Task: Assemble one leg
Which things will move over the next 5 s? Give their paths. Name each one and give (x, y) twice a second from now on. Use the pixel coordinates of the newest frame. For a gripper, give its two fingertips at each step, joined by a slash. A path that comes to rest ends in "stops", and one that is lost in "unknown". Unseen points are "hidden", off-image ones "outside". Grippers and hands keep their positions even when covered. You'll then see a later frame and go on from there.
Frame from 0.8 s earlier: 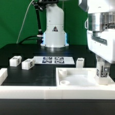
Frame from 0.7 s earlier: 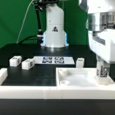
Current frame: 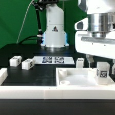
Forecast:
gripper: (94, 68)/(112, 72) (93, 69)/(114, 70) (95, 70)/(110, 70) (97, 70)/(107, 70) (98, 69)/(105, 71) (100, 69)/(104, 71) (96, 68)/(109, 73) (93, 69)/(114, 71) (94, 70)/(112, 70) (98, 70)/(107, 70) (97, 69)/(106, 70)

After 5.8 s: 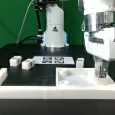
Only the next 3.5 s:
white tagged table leg: (101, 74) (101, 74) (101, 74) (101, 74) (100, 74) (98, 74) (93, 74) (90, 74)
white square tabletop: (82, 79) (82, 79) (82, 79) (82, 79) (82, 79) (80, 79) (77, 78) (75, 77)
gripper: (100, 69)/(104, 71) (98, 69)/(108, 72) (93, 70)/(113, 71) (91, 70)/(113, 70) (96, 70)/(106, 70) (93, 70)/(103, 71) (86, 69)/(97, 71) (82, 69)/(101, 72)

